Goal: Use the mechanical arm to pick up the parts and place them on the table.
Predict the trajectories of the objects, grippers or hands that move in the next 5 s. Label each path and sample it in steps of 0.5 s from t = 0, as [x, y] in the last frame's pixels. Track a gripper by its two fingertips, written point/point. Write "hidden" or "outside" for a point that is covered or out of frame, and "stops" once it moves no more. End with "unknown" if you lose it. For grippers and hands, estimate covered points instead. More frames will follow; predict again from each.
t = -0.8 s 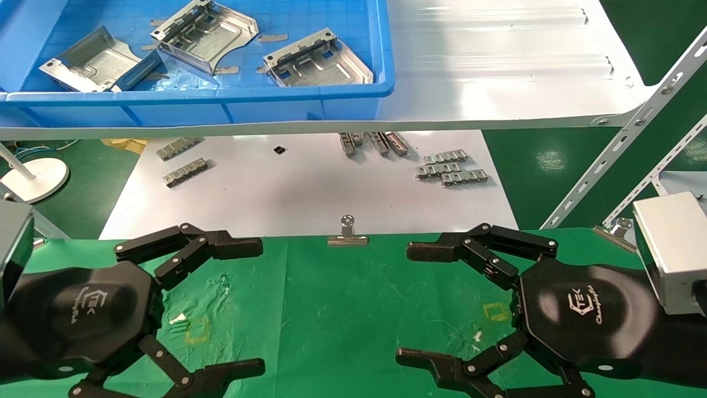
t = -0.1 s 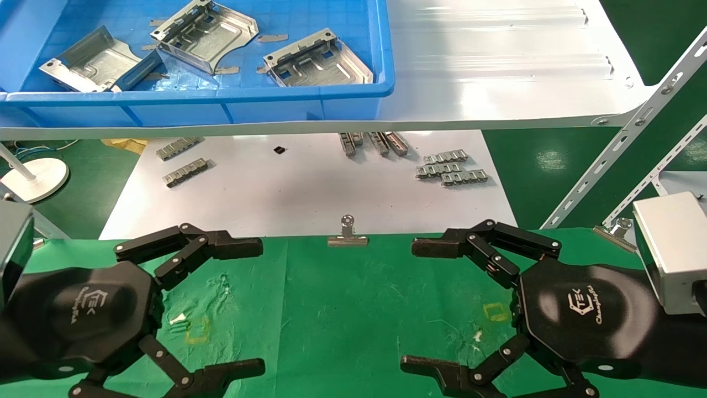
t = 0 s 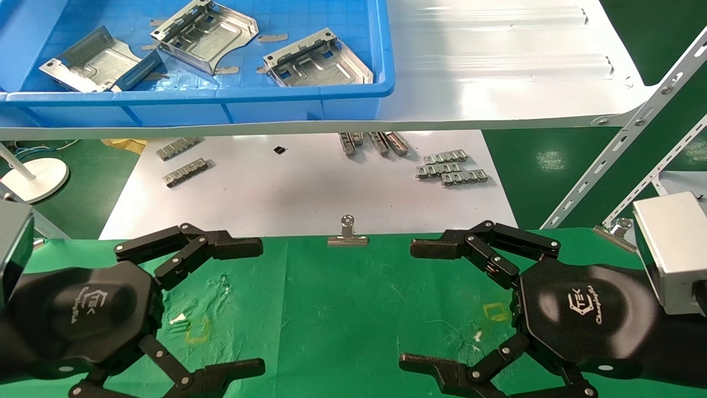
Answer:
silver sheet-metal bracket: [205, 34] [205, 34] [205, 34] [205, 34] [205, 34] [213, 38] [217, 42] [218, 40] [214, 77] [207, 180] [200, 282]
robot's left gripper: [261, 352]/[259, 253] [261, 352]/[259, 253] [261, 352]/[259, 253] [255, 249]/[242, 168] outside [224, 14]/outside [216, 32]/[184, 9] [204, 26]/[189, 14] outside [246, 46]/[243, 36] [217, 225]/[217, 216]
robot's right gripper: [410, 365]/[412, 251] [401, 348]/[404, 262] [392, 319]/[394, 284] [391, 305]/[391, 297] [391, 304]/[391, 298] [391, 305]/[391, 297] [392, 318]/[394, 284] [400, 345]/[403, 264] [410, 365]/[412, 251] stops

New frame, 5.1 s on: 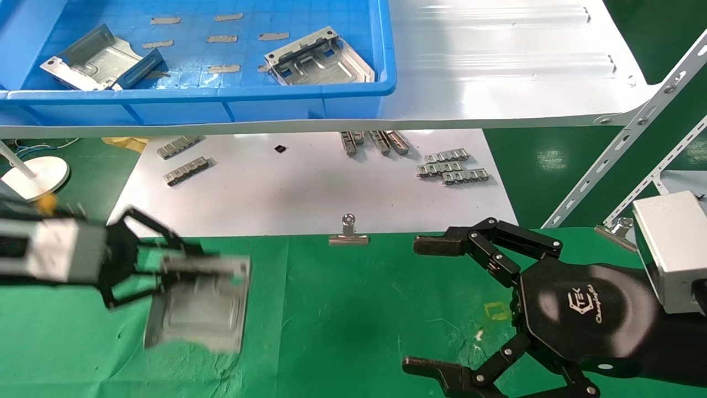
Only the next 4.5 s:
silver sheet-metal bracket: [199, 303] [190, 326] [197, 323] stops
robot's left gripper: [212, 253]/[213, 244] [202, 293]/[204, 285] [216, 292]/[218, 274] [225, 289]/[222, 249] [233, 296]/[228, 239] [248, 297]/[241, 233] [257, 307]/[250, 233] [261, 334]/[256, 244] [261, 358]/[259, 256] [261, 353]/[259, 253]

